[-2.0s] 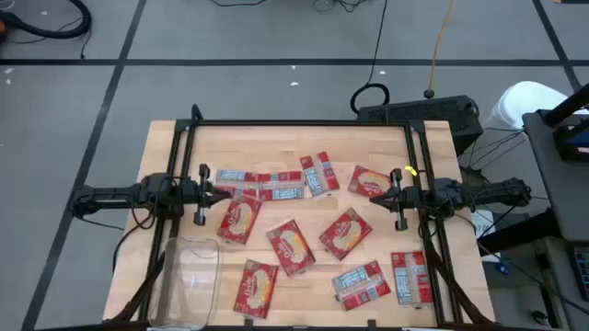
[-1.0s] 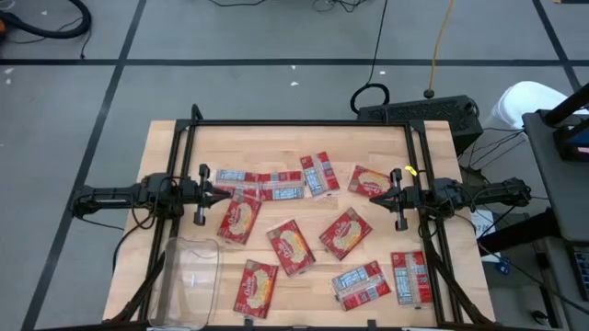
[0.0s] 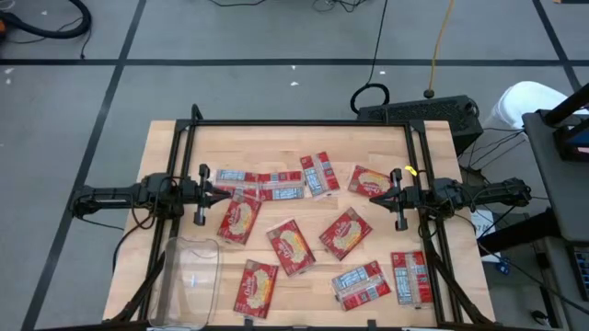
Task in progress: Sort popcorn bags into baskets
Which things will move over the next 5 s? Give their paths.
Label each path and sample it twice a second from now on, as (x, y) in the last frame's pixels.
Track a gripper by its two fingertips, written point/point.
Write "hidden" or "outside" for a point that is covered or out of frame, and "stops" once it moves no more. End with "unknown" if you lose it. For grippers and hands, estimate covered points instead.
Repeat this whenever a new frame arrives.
robot's left gripper: (231, 195)/(231, 197) (231, 195)/(231, 197) (231, 195)/(231, 197) (231, 195)/(231, 197) (231, 195)/(231, 197) (231, 195)/(231, 197) (231, 195)/(231, 197) (227, 184)/(226, 186) (231, 177)/(232, 179) (258, 177)/(258, 182) (270, 184)/(271, 199)

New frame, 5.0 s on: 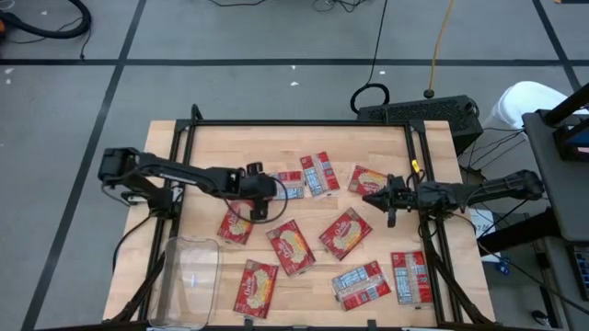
red popcorn bag: (281, 186) (281, 186) (281, 184) (285, 179) (291, 187) (298, 198) (302, 205) (303, 206) (304, 206) (304, 204) (303, 201)
robot's left gripper: (270, 184)/(271, 199) (272, 191)/(273, 202) (272, 193)/(272, 194) (275, 183)/(275, 183) (278, 192)/(278, 192) (285, 207)/(285, 207) (285, 206)/(285, 206) (289, 206)/(289, 206) (286, 208)/(286, 210) (283, 189)/(285, 204) (297, 186)/(298, 203)
robot's right gripper: (363, 200)/(363, 200) (361, 196)/(361, 196) (358, 196)/(358, 196) (343, 197)/(343, 197) (321, 196)/(326, 185) (314, 207)/(318, 192) (310, 208)/(313, 194) (310, 215)/(310, 199) (310, 207)/(310, 206) (309, 203)/(309, 202) (310, 199)/(310, 198)

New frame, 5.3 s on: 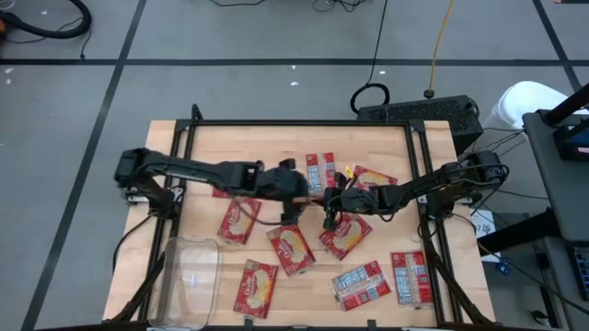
red popcorn bag: (302, 199) (303, 196) (288, 202) (250, 231) (209, 265) (190, 279) (187, 284) (187, 286) (187, 285) (190, 290) (191, 290)
robot's left gripper: (310, 186)/(310, 202) (307, 190)/(307, 201) (290, 196)/(290, 198) (245, 224)/(245, 226) (204, 255)/(204, 256) (186, 271)/(186, 273) (186, 276)/(186, 278) (186, 278)/(186, 280) (185, 269)/(185, 276) (179, 263)/(180, 271) (191, 239)/(193, 247)
robot's right gripper: (311, 199)/(311, 198) (311, 199)/(311, 198) (311, 203)/(313, 197) (312, 220)/(313, 210) (315, 234)/(316, 223) (319, 239)/(321, 228) (320, 239)/(322, 228) (318, 240)/(321, 230) (318, 240)/(321, 230) (318, 240)/(321, 230) (319, 231)/(322, 221)

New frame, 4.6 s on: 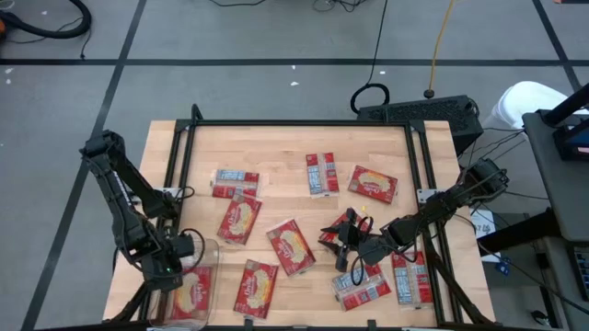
red popcorn bag: (322, 174) (322, 174) (322, 174) (322, 174) (322, 174) (322, 174) (322, 174) (321, 173) (312, 185) (307, 195) (302, 205)
robot's left gripper: (179, 260)/(180, 268) (198, 234)/(200, 242) (216, 211)/(218, 219) (205, 210)/(207, 214) (196, 225)/(197, 226) (193, 233)/(193, 234) (224, 218)/(225, 219) (253, 212)/(254, 214) (271, 208)/(272, 210) (296, 213)/(298, 225) (305, 209)/(308, 216)
robot's right gripper: (318, 240)/(321, 230) (318, 227)/(322, 218) (322, 209)/(325, 200) (327, 207)/(330, 198) (333, 204)/(336, 195) (328, 201)/(330, 192) (324, 204)/(327, 193) (324, 191)/(327, 183) (314, 200)/(314, 200) (313, 212)/(313, 212) (314, 215)/(314, 215)

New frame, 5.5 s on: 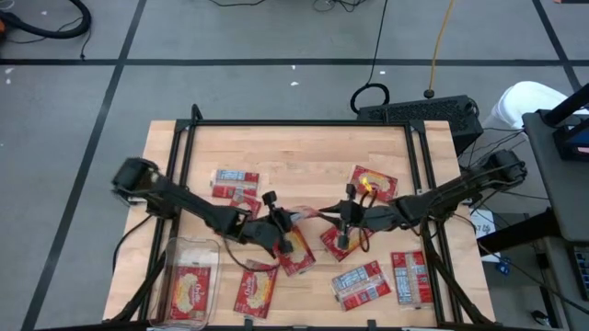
red popcorn bag: (298, 214) (288, 222) (283, 228) (285, 233) (288, 236) (288, 232) (288, 229) (287, 227) (286, 226) (273, 231) (256, 237)
robot's left gripper: (298, 213)/(299, 215) (282, 221)/(282, 222) (285, 231)/(285, 233) (291, 235)/(291, 237) (285, 224)/(287, 238) (272, 207)/(274, 225) (290, 220)/(288, 241) (283, 215)/(282, 233) (276, 203)/(275, 222) (285, 215)/(283, 231) (275, 224)/(275, 226)
robot's right gripper: (318, 214)/(319, 210) (317, 230)/(318, 221) (303, 238)/(306, 223) (293, 237)/(294, 232) (293, 236)/(293, 235) (294, 233)/(295, 232) (296, 232)/(296, 231) stops

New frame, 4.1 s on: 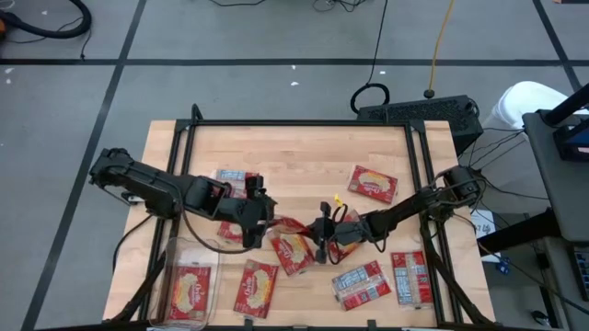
red popcorn bag: (286, 226) (269, 232) (253, 239) (232, 247) (194, 263) (190, 273) (187, 283) (185, 290) (188, 289) (192, 286) (194, 284)
robot's left gripper: (276, 203)/(276, 222) (286, 218)/(284, 230) (269, 226)/(268, 229) (222, 240)/(222, 242) (185, 258)/(185, 259) (187, 268)/(187, 270) (191, 276)/(191, 278) (184, 283)/(184, 285) (182, 275)/(182, 286) (161, 248)/(162, 259) (204, 215)/(206, 222)
robot's right gripper: (296, 231)/(297, 230) (296, 231)/(297, 230) (297, 232)/(298, 225) (304, 233)/(305, 223) (306, 235)/(307, 225) (306, 238)/(307, 227) (306, 238)/(307, 228) (306, 238)/(307, 228) (306, 238)/(307, 228) (306, 238)/(307, 227) (322, 218)/(325, 208)

